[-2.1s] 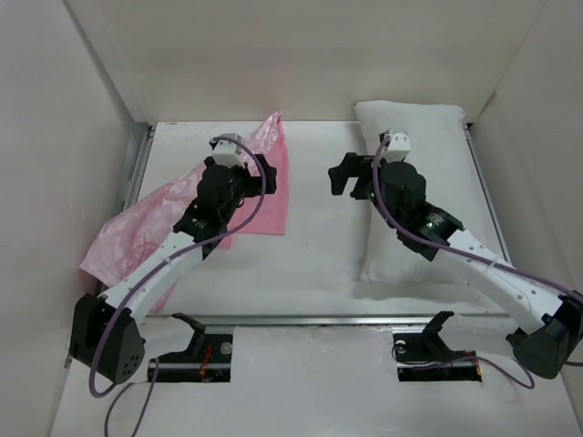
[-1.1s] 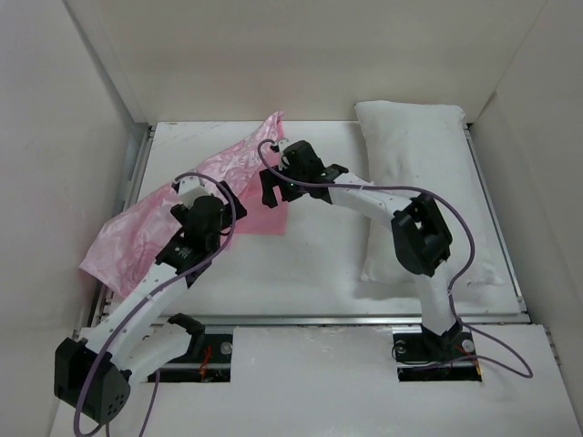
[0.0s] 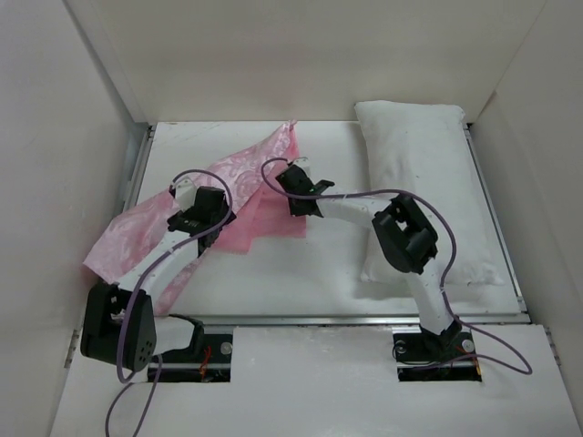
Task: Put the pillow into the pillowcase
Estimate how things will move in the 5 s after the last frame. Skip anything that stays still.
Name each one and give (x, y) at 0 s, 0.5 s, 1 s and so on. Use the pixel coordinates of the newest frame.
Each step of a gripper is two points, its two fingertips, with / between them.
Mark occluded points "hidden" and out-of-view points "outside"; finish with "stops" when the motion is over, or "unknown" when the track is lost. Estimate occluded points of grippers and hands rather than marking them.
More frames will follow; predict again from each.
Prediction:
pink pillowcase: (201, 213) (226, 216) (247, 217) (256, 213) (263, 203) (257, 178) (256, 182) stops
white pillow: (424, 194) (424, 194) (424, 194) (424, 194) (424, 194) (424, 194) (424, 194) (427, 198) (431, 203) (434, 204) (438, 206)
robot's left gripper: (196, 234)/(223, 215) (229, 232)/(258, 222) (226, 267)/(254, 256) (243, 270)/(245, 269) (222, 176)/(223, 175) (180, 113)/(207, 102) (223, 103)/(255, 101) (256, 169)/(284, 169) (246, 146)/(274, 145) (253, 154)/(281, 155) (252, 160)/(281, 162)
robot's right gripper: (301, 207)/(301, 207) (339, 208)/(339, 208) (354, 204)/(354, 204) (358, 203)/(358, 203) (360, 210)/(360, 210) (352, 214)/(352, 214) (346, 203)/(364, 203) (350, 190)/(382, 195) (400, 238)/(426, 263) (367, 123)/(402, 131) (364, 146)/(392, 146)

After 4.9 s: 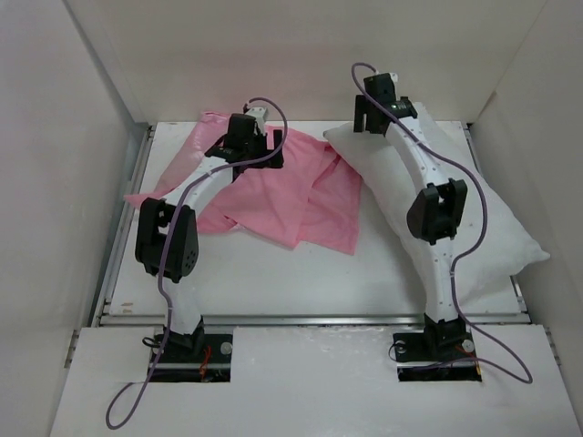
pink pillowcase: (254, 182) (254, 182) (254, 182) (254, 182) (254, 181) (253, 180) (249, 178) (238, 177) (232, 177) (229, 177) (224, 177)
white pillow: (437, 206) (439, 209) (437, 201) (435, 200) (433, 205) (428, 223) (414, 235) (404, 218) (396, 211) (390, 211) (375, 211)
robot's left gripper: (254, 159)/(283, 161) (256, 165)/(285, 168) (285, 189)/(314, 199) (280, 204)/(308, 214) (286, 196)/(287, 196) (287, 172)/(289, 173) (286, 162)/(288, 162) (281, 174)/(282, 174) (278, 167)/(280, 167) stops
robot's right gripper: (365, 129)/(395, 129) (379, 145)/(379, 145) (411, 122)/(411, 122) (403, 136)/(403, 136) (400, 141)/(400, 141) (368, 182)/(368, 182) (342, 207)/(342, 207) (330, 170)/(330, 170) (322, 164)/(322, 164) (312, 168)/(312, 168) (293, 156)/(293, 156)

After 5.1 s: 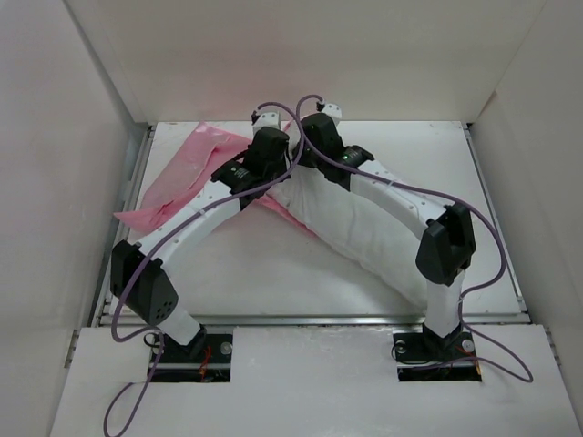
pink pillowcase: (222, 177) (217, 182) (213, 186) (213, 187) (213, 188) (212, 190) (211, 192) (209, 185) stops
white pillow: (371, 211) (366, 215) (362, 215) (361, 211) (360, 212) (359, 214) (357, 216) (350, 221) (341, 227) (327, 231) (325, 234)
robot's left gripper: (279, 168)/(281, 168) (285, 177)/(287, 177) (275, 175)/(310, 176) (267, 139)/(300, 139) (224, 149)/(255, 146) (227, 182)/(255, 179) (256, 177)/(257, 177) (260, 126)/(261, 126) (265, 119)/(267, 119) (267, 116)/(268, 116) (271, 118)/(272, 118)
robot's right gripper: (297, 150)/(297, 150) (288, 163)/(288, 163) (277, 160)/(302, 161) (302, 121)/(328, 122) (304, 150)/(328, 147) (309, 157)/(309, 157) (317, 149)/(317, 149) (307, 152)/(307, 152) (295, 165)/(295, 165) (272, 167)/(272, 167) (275, 171)/(290, 159)

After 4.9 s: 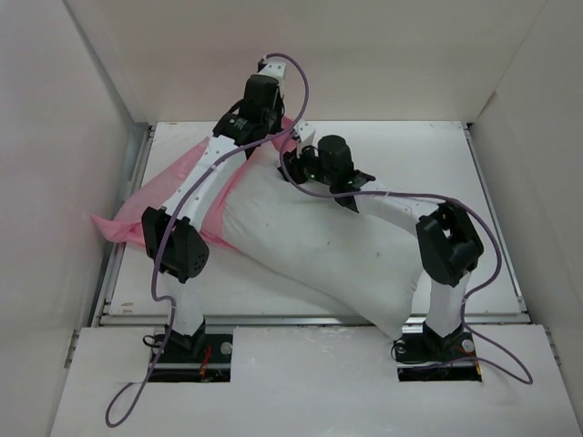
pink pillowcase: (208, 186) (206, 188) (206, 188) (210, 188) (214, 188) (226, 183) (235, 179) (245, 174) (251, 173) (252, 172) (254, 167)
white pillow: (324, 235) (328, 232) (328, 232) (327, 235) (327, 238) (327, 242) (330, 245) (333, 248) (340, 253) (343, 251) (338, 239)
robot's left gripper: (273, 118)/(274, 118) (257, 117)/(258, 117) (255, 113)/(257, 113) (266, 114)/(267, 114) (275, 114)/(276, 114) (313, 160)/(315, 161) (327, 172)/(328, 172) (324, 171)/(325, 171) (325, 163)/(326, 163) (311, 149)/(312, 149) (319, 151)/(320, 151)
robot's right gripper: (273, 172)/(282, 164) (281, 152)/(297, 142) (270, 155)/(275, 151) (273, 161)/(273, 161) (256, 154)/(256, 154) (279, 145)/(279, 145) (292, 136)/(292, 136) (293, 144)/(302, 156) (315, 164)/(336, 171) (345, 185)/(368, 181) (325, 201)/(327, 200)

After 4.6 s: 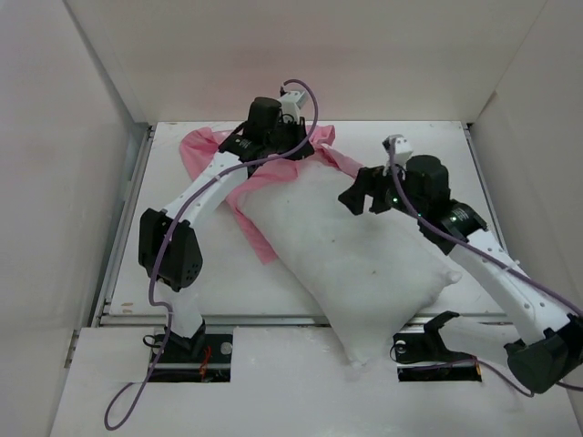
pink pillowcase: (251, 172) (254, 166) (261, 156) (270, 147) (271, 146) (272, 146) (272, 145) (272, 145) (268, 147) (261, 151) (253, 155)
white pillow: (343, 249) (336, 235) (332, 220) (334, 208) (338, 208) (343, 208) (344, 208) (346, 208) (344, 205) (341, 202) (337, 200)
robot's left gripper: (312, 149)/(313, 150) (321, 152)/(322, 153) (332, 159)/(333, 159) (341, 175)/(342, 175) (323, 172)/(347, 191) (244, 147)/(280, 149) (209, 183)/(236, 169) (218, 191)/(241, 178) (234, 186)/(256, 176) (245, 165)/(246, 164) (272, 177)/(273, 177)
robot's right gripper: (338, 196)/(362, 190) (322, 194)/(322, 194) (326, 169)/(326, 169) (328, 166)/(328, 166) (335, 161)/(342, 164) (343, 154)/(374, 153) (265, 178)/(289, 158) (282, 180)/(282, 180) (288, 169)/(288, 169) (289, 168)/(289, 168) (281, 157)/(281, 157)

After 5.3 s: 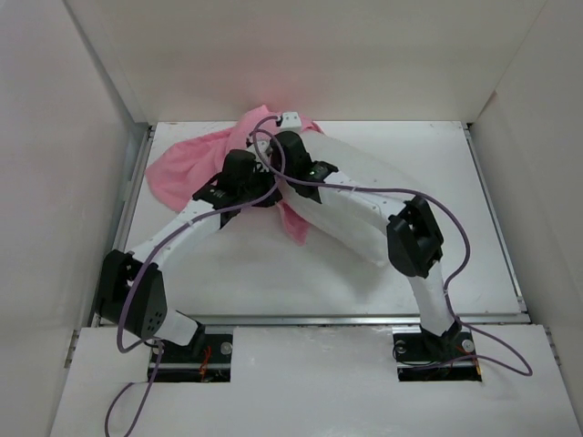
pink pillowcase: (235, 167) (214, 190) (213, 211) (221, 220) (223, 224) (231, 199) (255, 145) stops
white pillow: (339, 186) (318, 168) (319, 172) (314, 183) (310, 187) (322, 186) (350, 193) (350, 191) (350, 189) (340, 179) (336, 181)
robot's left gripper: (282, 196)/(283, 196) (284, 211)/(286, 211) (280, 199)/(307, 208) (273, 163)/(304, 172) (267, 181)/(279, 181) (293, 154)/(294, 154) (290, 155)/(317, 161) (227, 207)/(254, 193) (231, 223)/(252, 206) (239, 212)/(260, 197) (246, 189)/(266, 175)
robot's right gripper: (277, 158)/(277, 158) (263, 158)/(263, 158) (261, 175)/(271, 173) (306, 142)/(326, 139) (317, 144)/(339, 142) (339, 169)/(351, 169) (318, 195)/(339, 188) (270, 187)/(289, 167) (290, 180)/(295, 174) (295, 145)/(295, 145) (289, 145)/(290, 145)

